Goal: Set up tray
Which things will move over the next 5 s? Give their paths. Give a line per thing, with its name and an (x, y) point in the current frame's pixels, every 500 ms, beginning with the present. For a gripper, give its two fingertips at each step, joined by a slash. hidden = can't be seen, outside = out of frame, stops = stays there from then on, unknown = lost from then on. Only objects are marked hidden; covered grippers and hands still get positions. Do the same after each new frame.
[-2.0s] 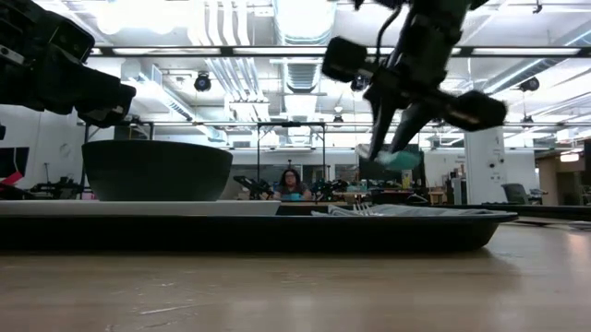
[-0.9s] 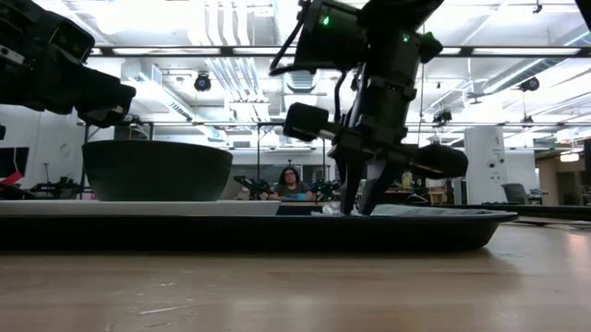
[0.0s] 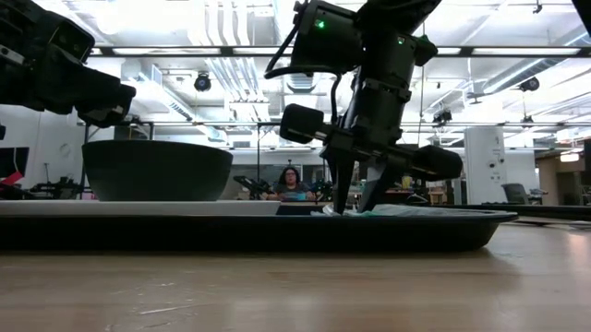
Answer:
gray knife: (573, 225) (573, 225) (573, 225) (573, 225) (573, 225) (573, 225) (573, 225) (573, 225) (574, 225) (566, 210) (535, 194)
robot's right gripper: (340, 223)/(354, 227) (339, 220)/(354, 224) (339, 214)/(354, 218) (373, 182)/(386, 185) (426, 145)/(442, 148) (517, 149)/(536, 153) (572, 193)/(589, 195) outside outside (565, 211)/(565, 211) (523, 197)/(524, 197)

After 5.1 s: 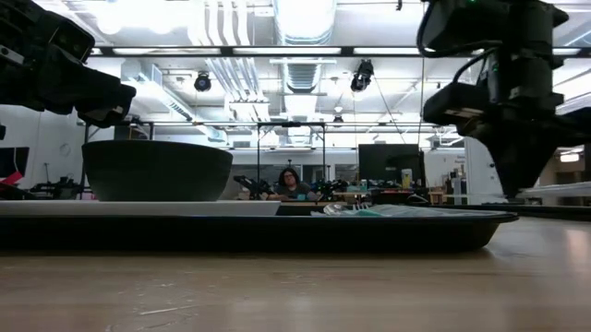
gray knife: (527, 192) (486, 179) (440, 187) (428, 203) (416, 212) stops
robot's right gripper: (516, 198)/(516, 198) (472, 188)/(473, 188) (425, 193)/(426, 193) (416, 202)/(417, 202) (407, 219)/(408, 219) (402, 221)/(404, 221) (393, 217)/(413, 220) (362, 186)/(380, 190) (282, 132)/(291, 134) (270, 105)/(272, 110) (354, 100)/(351, 105)

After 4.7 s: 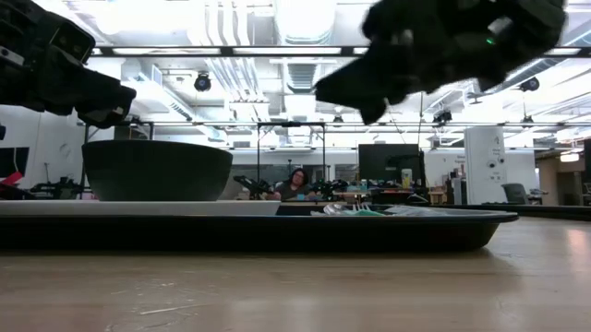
robot's left gripper: (131, 96)/(121, 91) (131, 101)/(122, 96) (131, 106)/(122, 102) stops
robot's right gripper: (308, 96)/(307, 101) (385, 100)/(381, 104) (437, 80)/(432, 83) (462, 114)/(456, 115) (481, 112)/(474, 114) (499, 118)/(490, 119) (506, 85)/(495, 87) (539, 78)/(525, 81) (473, 110)/(467, 111) (474, 121)/(467, 116) (473, 121)/(467, 116)

